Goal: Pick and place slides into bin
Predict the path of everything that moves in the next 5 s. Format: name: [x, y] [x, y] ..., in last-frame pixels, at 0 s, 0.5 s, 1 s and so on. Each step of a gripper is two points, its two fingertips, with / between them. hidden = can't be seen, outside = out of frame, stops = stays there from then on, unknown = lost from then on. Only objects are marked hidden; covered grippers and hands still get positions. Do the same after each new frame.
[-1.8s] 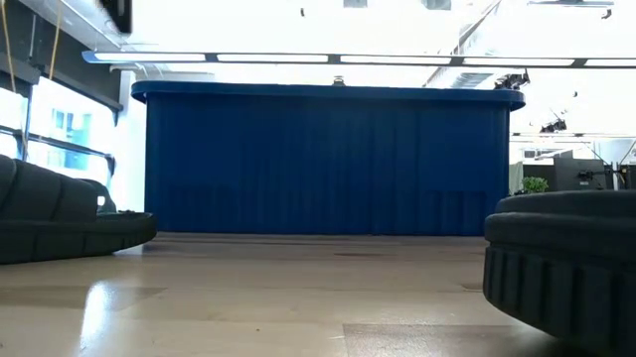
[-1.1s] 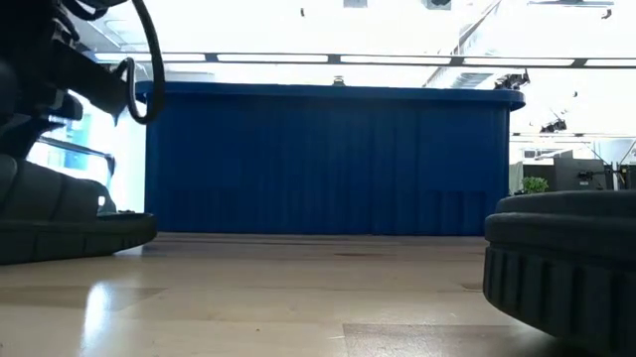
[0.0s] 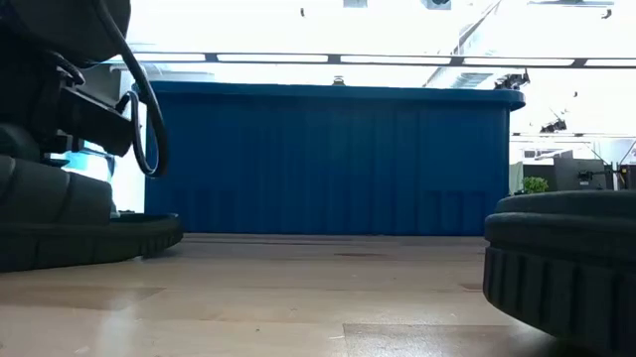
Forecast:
blue plastic bin: [328, 159] [328, 159] [328, 159] [328, 159] [328, 159] [328, 159] [328, 159] [329, 158] [339, 155] [351, 150] [351, 150]
green slide sandal: [79, 208] [79, 208] [79, 208] [85, 208] [87, 208] [87, 208] [88, 205] [87, 173] [87, 106] [93, 69] hidden
robot's left gripper: [17, 222]/[12, 225] [63, 168]/[63, 168] [77, 181]/[66, 189] [49, 210]/[34, 228] [66, 147]/[44, 155] [22, 176]/outside [1, 203]/outside [45, 172]/[44, 173] outside outside outside

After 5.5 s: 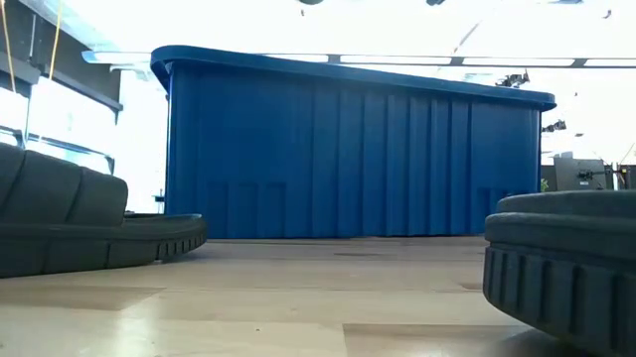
black slide sandal: [62, 217] [62, 217] [62, 217] [62, 217] [62, 217] [62, 217] [62, 217] [66, 217] [76, 216] [96, 216] [156, 101]
robot's left gripper: outside [254, 12]/[254, 12] [225, 105]/[224, 105] [232, 106]/[209, 102] [251, 38]/[219, 28] outside outside [19, 67]/outside [69, 129]/outside [104, 152]/[50, 167] [126, 87]/[125, 87]
robot's right gripper: [431, 6]/[437, 5] [427, 4]/[434, 4] [426, 2]/[433, 1] [423, 15]/[431, 13] [423, 30]/[430, 27] [412, 35]/[420, 35] [390, 52]/[396, 51] [387, 50]/[394, 51] [385, 44]/[393, 46] stops

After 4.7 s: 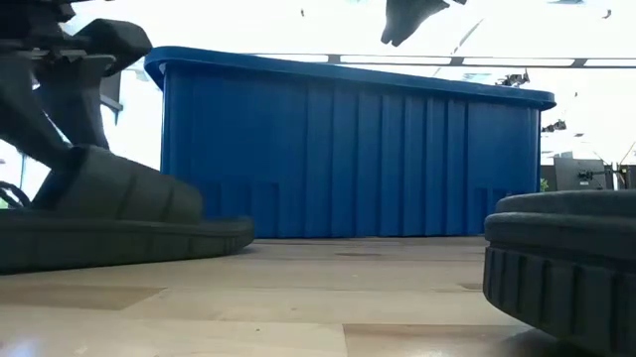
black slide sandal: [107, 216] [189, 25] [234, 19] [260, 16] hidden hidden hidden hidden hidden hidden hidden
robot's left gripper: [109, 148]/[89, 155] outside outside [305, 46]/[305, 46] [283, 108]/[282, 108] [276, 144]/[276, 144] [254, 160]/[251, 164] [259, 143]/[254, 151] [310, 49]/[309, 57] [332, 11]/[331, 18] [336, 3]/[336, 9]
robot's right gripper: [385, 44]/[394, 46] [384, 43]/[394, 47] [400, 22]/[411, 27] outside/[436, 1] outside outside outside outside/[461, 8] [572, 57]/[584, 70] outside outside

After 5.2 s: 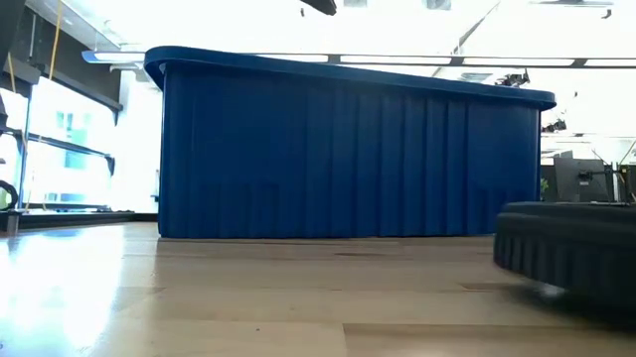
black slide sandal: [600, 250] [600, 248] [607, 246] [618, 245] [618, 245] [621, 244] [626, 243] stops
robot's left gripper: [336, 3]/[336, 9] [336, 3]/[336, 9] [336, 2]/[335, 9] [336, 3]/[335, 9] [336, 3]/[335, 9] [336, 6]/[334, 12] [335, 8]/[332, 13] [335, 8]/[332, 14] [335, 8]/[332, 14] [334, 11]/[331, 15] [328, 17]/[325, 19]

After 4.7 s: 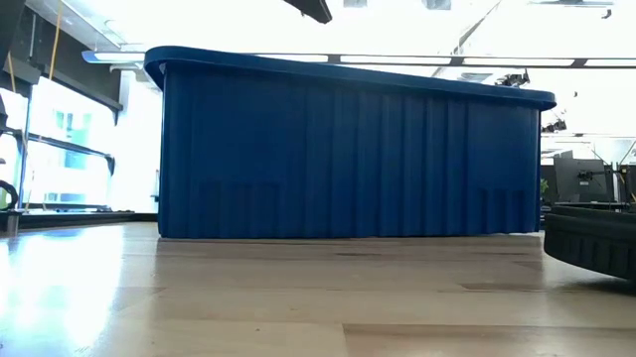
black slide sandal: [626, 243] [626, 243] [626, 243] [601, 242] [569, 231] [532, 215] [502, 214] [491, 219] [503, 211] [492, 130] [462, 28]
robot's left gripper: [331, 14]/[328, 17] [328, 17]/[325, 19] [329, 17]/[326, 18] [330, 16]/[327, 17] [330, 15]/[327, 17] [325, 20]/[321, 20] [325, 20]/[321, 20] [324, 21]/[320, 20] [317, 26]/[311, 24] [320, 13]/[314, 8] outside
robot's right gripper: outside outside outside outside [634, 215]/outside [601, 216]/[602, 196] [532, 217]/[538, 200] [506, 246]/[508, 243] [547, 204]/[548, 201] [507, 83]/[507, 83] outside

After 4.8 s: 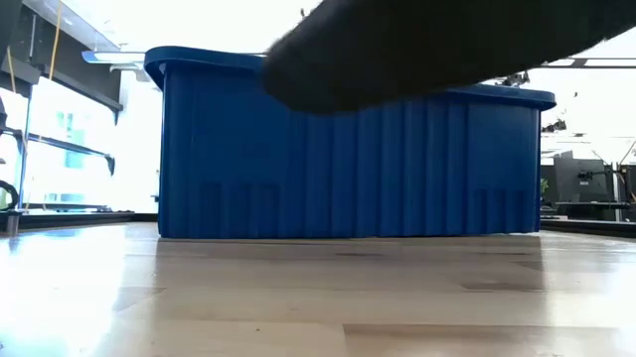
black slide sandal: [462, 28] hidden [358, 14] [318, 64] hidden hidden hidden hidden hidden hidden hidden
robot's right gripper: outside outside outside [311, 108]/[311, 108] [323, 160]/[324, 160] [301, 157]/[313, 159] [327, 85]/[339, 93] [419, 16]/[425, 30] [474, 3]/[478, 27] outside/[483, 26] [505, 7]/[497, 39]

